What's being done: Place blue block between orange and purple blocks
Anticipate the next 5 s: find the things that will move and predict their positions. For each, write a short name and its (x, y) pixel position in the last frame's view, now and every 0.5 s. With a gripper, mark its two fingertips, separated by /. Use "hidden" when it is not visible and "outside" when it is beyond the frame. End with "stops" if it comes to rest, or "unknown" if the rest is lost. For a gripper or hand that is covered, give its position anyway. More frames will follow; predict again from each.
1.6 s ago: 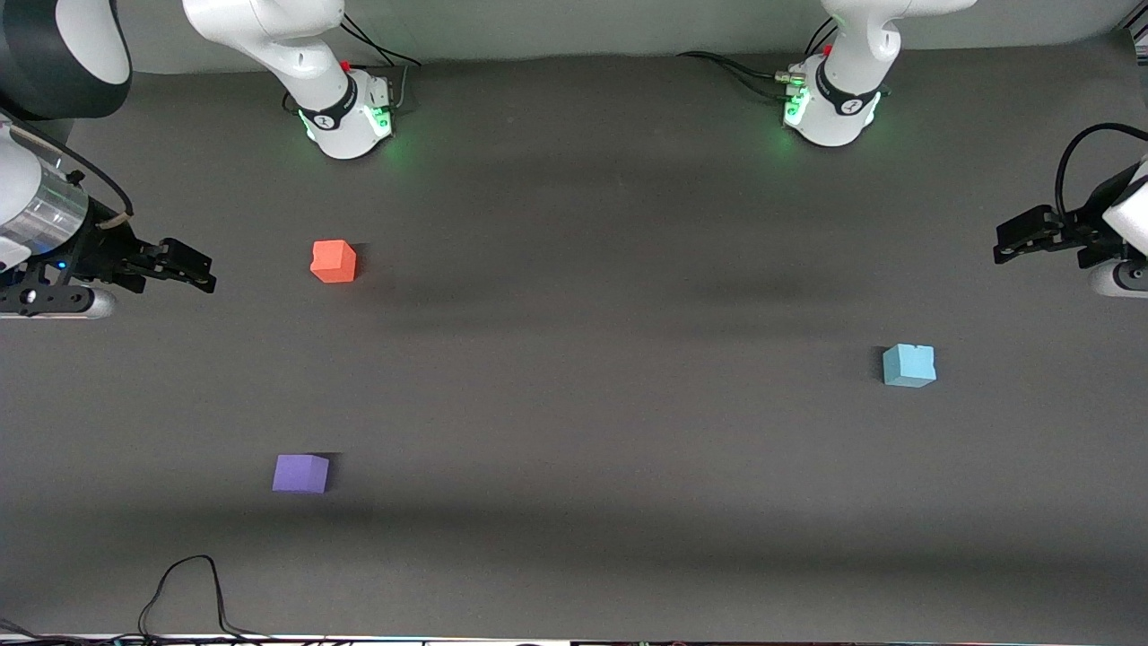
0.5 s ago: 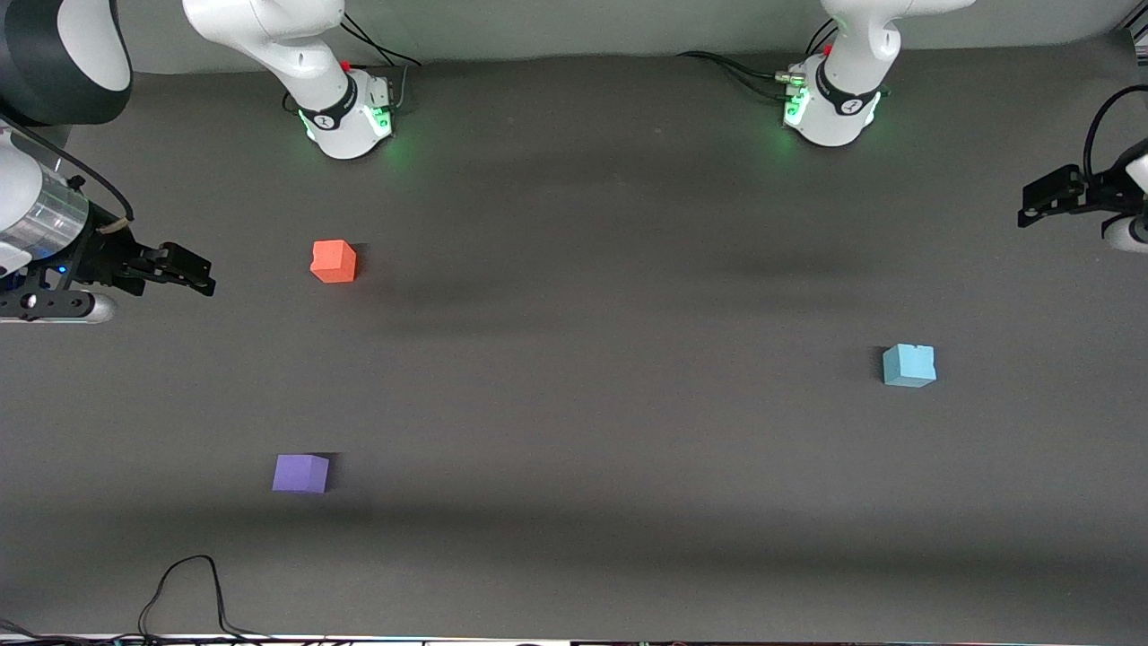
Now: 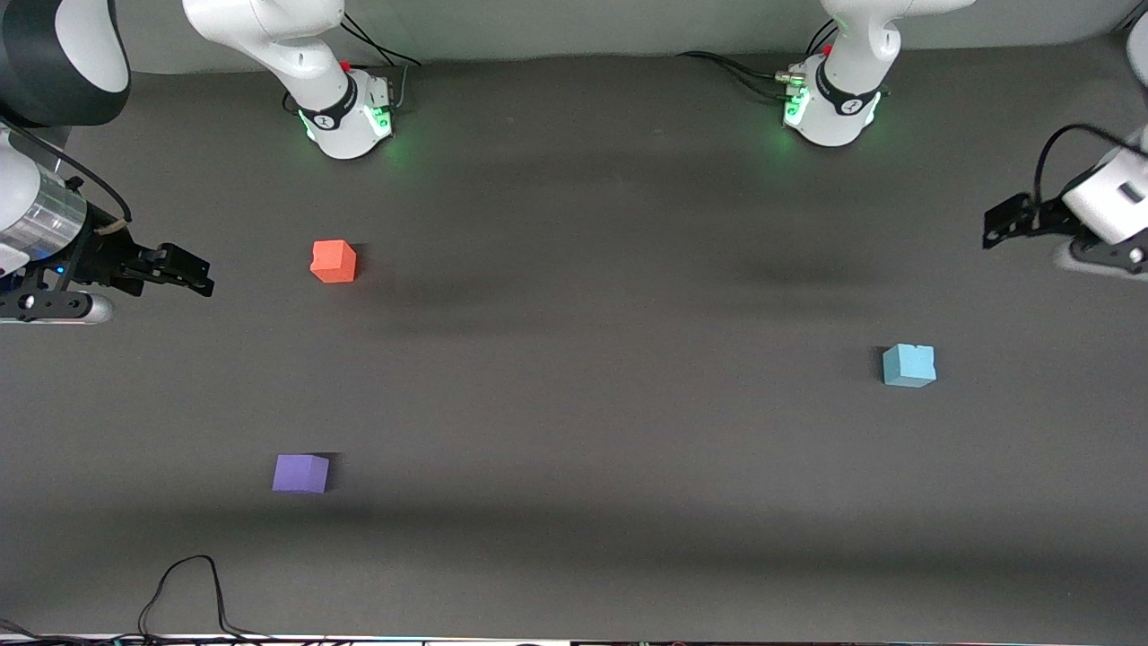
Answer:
light blue block: (909, 366) (909, 366) (909, 366) (909, 367) (907, 370) (880, 364) (784, 340) (628, 312) (570, 309) (563, 311) (560, 312)
robot's left gripper: (991, 239)/(1062, 249) (931, 294)/(989, 304) (902, 333)/(956, 343) (882, 350)/(932, 360) (888, 356)/(918, 361) (902, 355)/(935, 360) (766, 328)/(801, 328) (595, 295)/(627, 294) (550, 301)/(576, 301) (543, 310)/(589, 308) (660, 328)/(719, 325)
robot's right gripper: (144, 289)/(208, 290) (144, 289)/(208, 290) (143, 290)/(207, 290) (143, 290)/(207, 291) (143, 289)/(207, 290) (142, 289)/(206, 291) (141, 289)/(205, 291) (141, 289)/(204, 291) (141, 289)/(204, 291) (143, 289)/(206, 290) (188, 289)/(252, 285)

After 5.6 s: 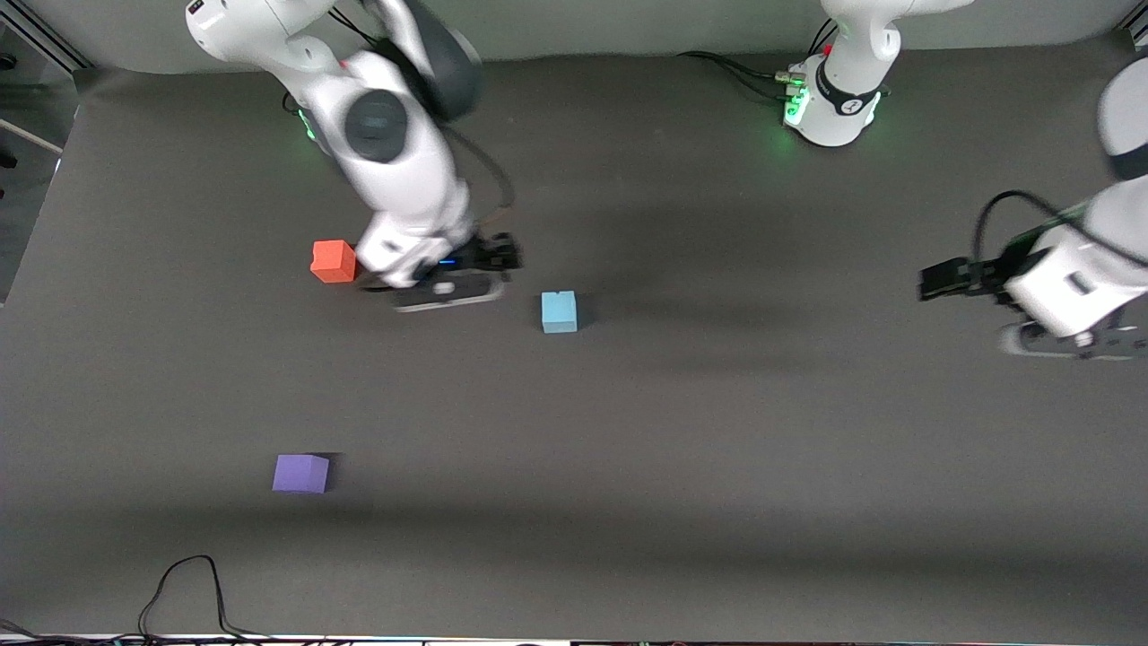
light blue block: (560, 312) (560, 312) (560, 312) (558, 309) (540, 308) (474, 317) (335, 343) (325, 350) stops
robot's left gripper: (927, 292)/(997, 295) (983, 267)/(1059, 270) (989, 254)/(1068, 257) (988, 257)/(1066, 260) (986, 257)/(1065, 261) (980, 256)/(1058, 261) stops
robot's right gripper: (447, 285)/(505, 277) (516, 319)/(564, 313) (520, 328)/(567, 324) (531, 316)/(577, 313) (536, 318)/(565, 316) (448, 323)/(481, 322) (311, 347)/(344, 347) (313, 352)/(342, 353) (312, 359)/(339, 358) (301, 361)/(344, 359) (284, 351)/(328, 346)

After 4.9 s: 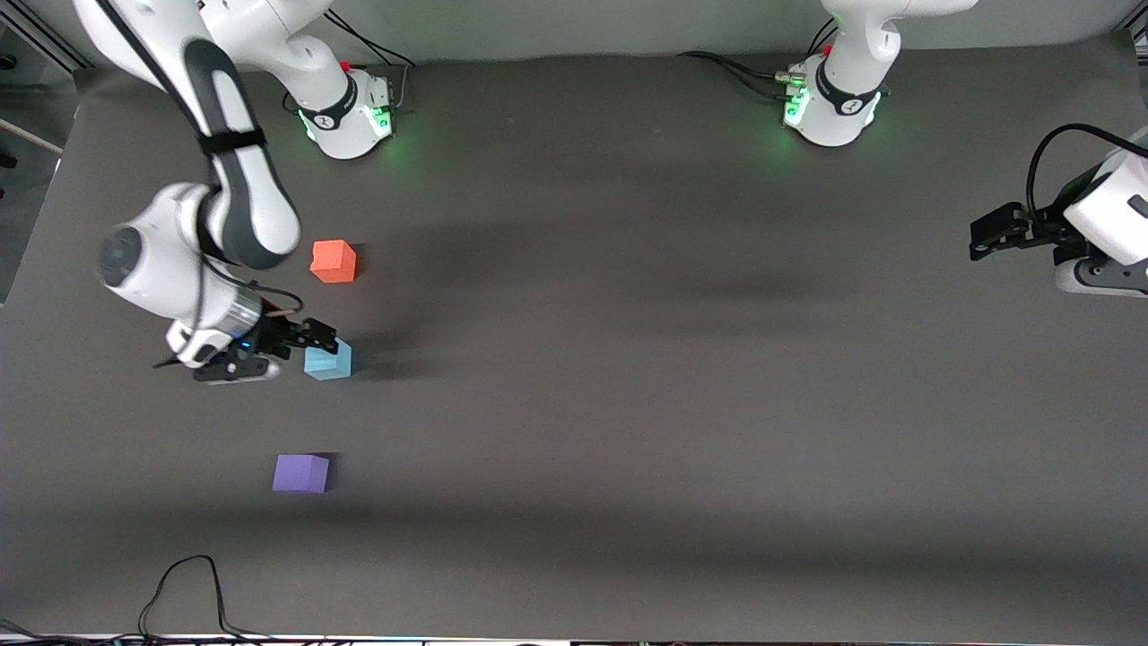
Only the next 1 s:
robot's right gripper: (289, 353)/(333, 348) (205, 322)/(257, 312) (120, 251)/(181, 242)

